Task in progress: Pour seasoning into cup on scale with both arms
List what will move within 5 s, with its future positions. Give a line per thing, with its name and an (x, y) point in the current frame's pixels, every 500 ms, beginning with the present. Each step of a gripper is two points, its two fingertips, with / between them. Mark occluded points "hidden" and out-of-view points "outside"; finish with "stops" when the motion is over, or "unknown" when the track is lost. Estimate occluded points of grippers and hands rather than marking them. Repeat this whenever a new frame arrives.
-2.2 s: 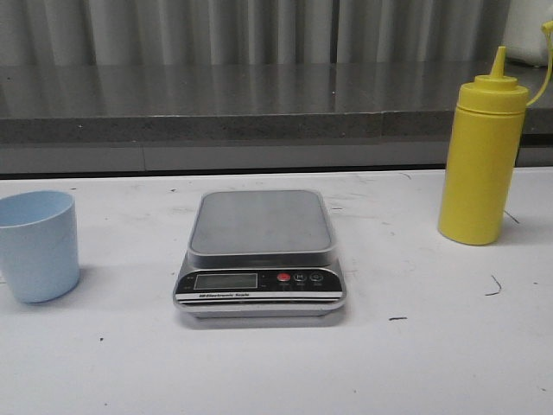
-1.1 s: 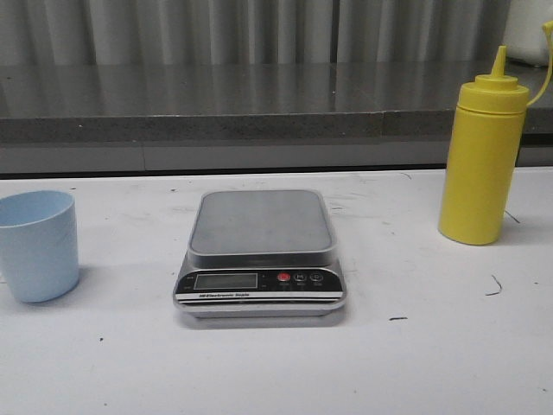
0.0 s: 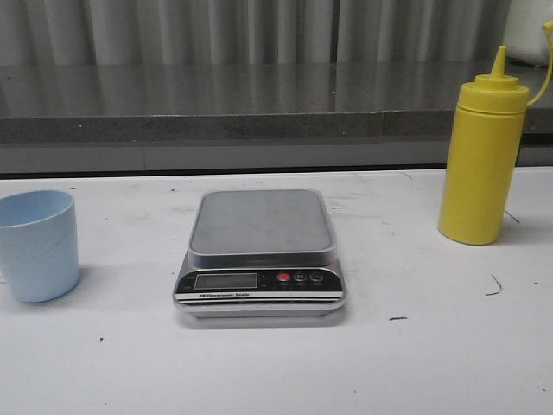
light blue cup: (35, 246) (35, 246) (35, 246) (35, 246) (35, 246) (35, 242) (58, 198) (163, 100) (238, 144) (244, 164) (245, 171)
robot's left gripper: outside outside outside outside outside outside (5, 216)/(8, 216) (130, 81)/(133, 81) (213, 149)/(216, 149) (218, 168)/(221, 168) (202, 168)/(238, 167)

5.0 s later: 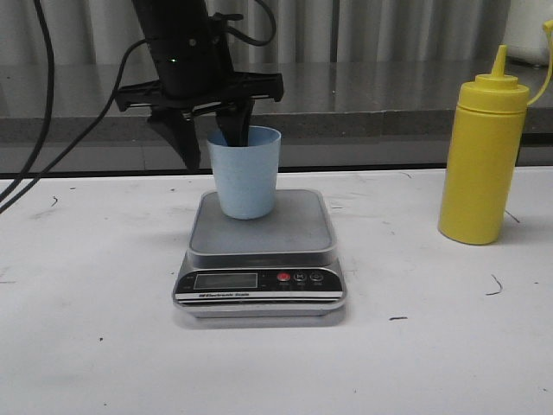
robot's left gripper: (202, 168)/(239, 167) (153, 38)/(198, 40) outside stops
robot's right gripper: outside outside outside outside outside outside outside outside outside (517, 180)/outside (464, 174)/(526, 174)

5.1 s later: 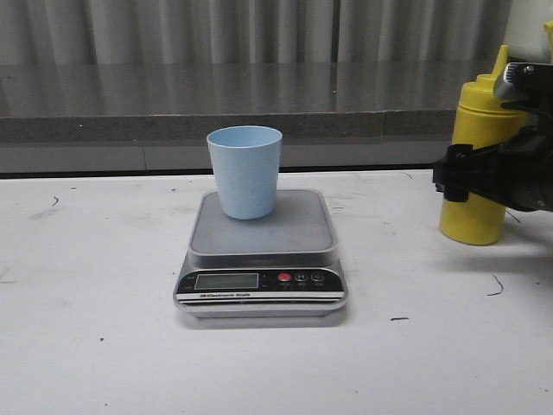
yellow squeeze bottle: (483, 156) (479, 151) (472, 135) (420, 84) (374, 45) (361, 48) (368, 49) (363, 45) (337, 53) (341, 58) (373, 47)
robot's right gripper: (453, 171)/(514, 172) (444, 170)/(491, 171) (443, 162)/(489, 150) (408, 129)/(432, 89) (373, 71)/(388, 27) (368, 95)/(378, 54) (372, 95)/(380, 53) (384, 48)/outside (349, 84)/(333, 38) (354, 81)/(335, 37) (379, 81)/(382, 34)

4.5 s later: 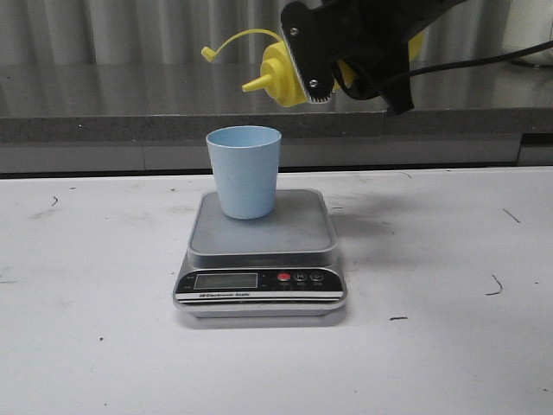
yellow squeeze bottle: (340, 59) (371, 47) (451, 68) (511, 98) (497, 145) (500, 154) (507, 160) (512, 163) stops
robot's right gripper: (354, 81)/(335, 37) (377, 83)/(378, 36) (451, 36)/(489, 6) (476, 129)/(520, 117) (460, 177)/(503, 171) (458, 176)/(501, 171) (472, 173)/(524, 169) (535, 182)/outside outside outside outside

